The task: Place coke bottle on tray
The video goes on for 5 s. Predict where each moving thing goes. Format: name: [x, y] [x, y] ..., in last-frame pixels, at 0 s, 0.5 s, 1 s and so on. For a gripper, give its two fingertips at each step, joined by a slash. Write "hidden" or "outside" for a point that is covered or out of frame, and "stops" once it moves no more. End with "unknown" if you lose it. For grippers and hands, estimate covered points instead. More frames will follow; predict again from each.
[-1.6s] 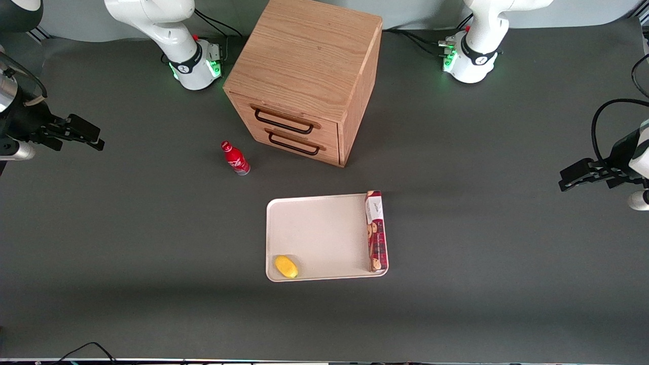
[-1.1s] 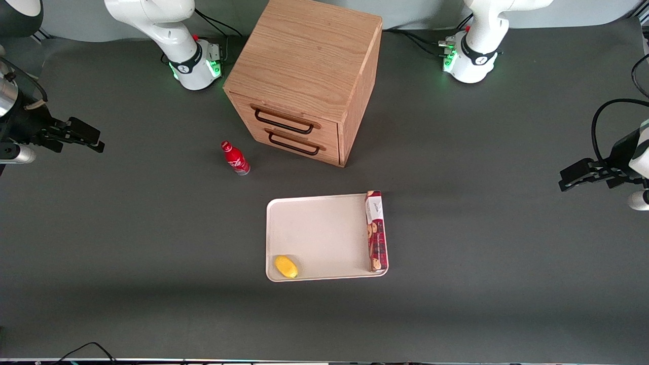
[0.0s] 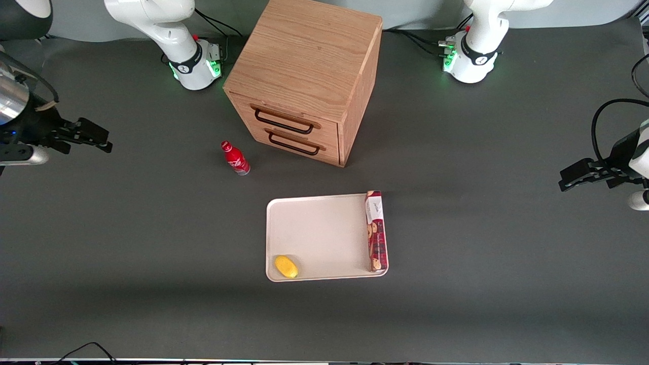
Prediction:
gripper: [72, 150]/[110, 149] [155, 130]/[195, 122] [189, 133]/[223, 127] [203, 141]/[233, 136] [213, 139]/[241, 133] [214, 141]/[240, 133] [216, 146]/[242, 137] [217, 147]/[242, 139] [228, 145]/[233, 143] [230, 145]/[231, 145] [210, 143]/[227, 138]

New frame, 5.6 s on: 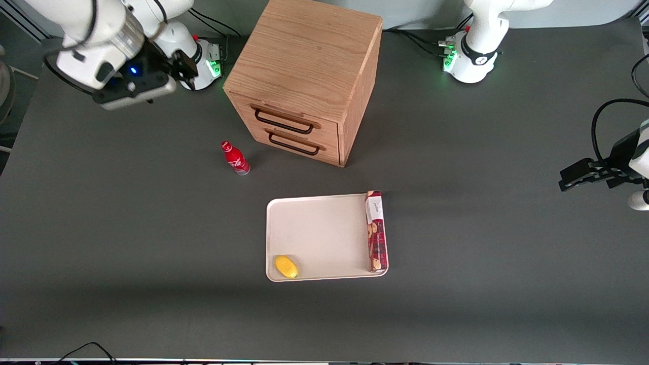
red coke bottle: [236, 158] [236, 158] [236, 158] [236, 158] [236, 158] [236, 158] [236, 158] [235, 157] [222, 151] [217, 151] [245, 182]
gripper: [153, 99]/[192, 87] [174, 124]/[210, 114] [206, 157]/[235, 149] [213, 158]/[240, 151] [217, 157]/[243, 150] [219, 155]/[245, 147] [222, 153]/[242, 147] [225, 152]/[239, 148] [207, 143]/[222, 138] [199, 139]/[216, 132] [244, 182]/[259, 175]

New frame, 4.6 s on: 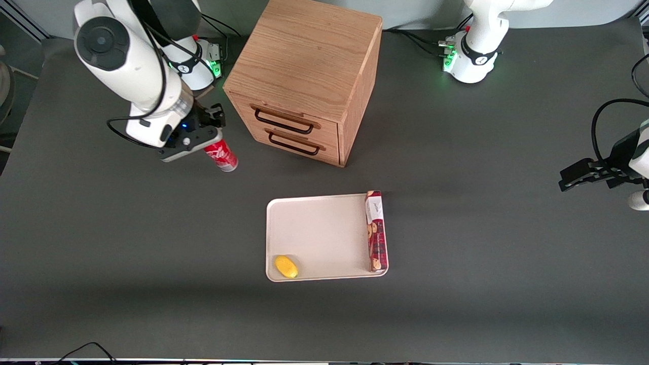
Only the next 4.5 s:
red coke bottle: [218, 151] [248, 186] [272, 214] [275, 225] stops
gripper: [203, 141]/[220, 134] [246, 186]/[261, 179] [258, 210]/[272, 204] [258, 220]/[273, 214] [260, 223]/[274, 218] [255, 225]/[276, 217] [250, 227]/[279, 217] [206, 217]/[240, 206] [103, 170]/[140, 165] [59, 148]/[95, 147]

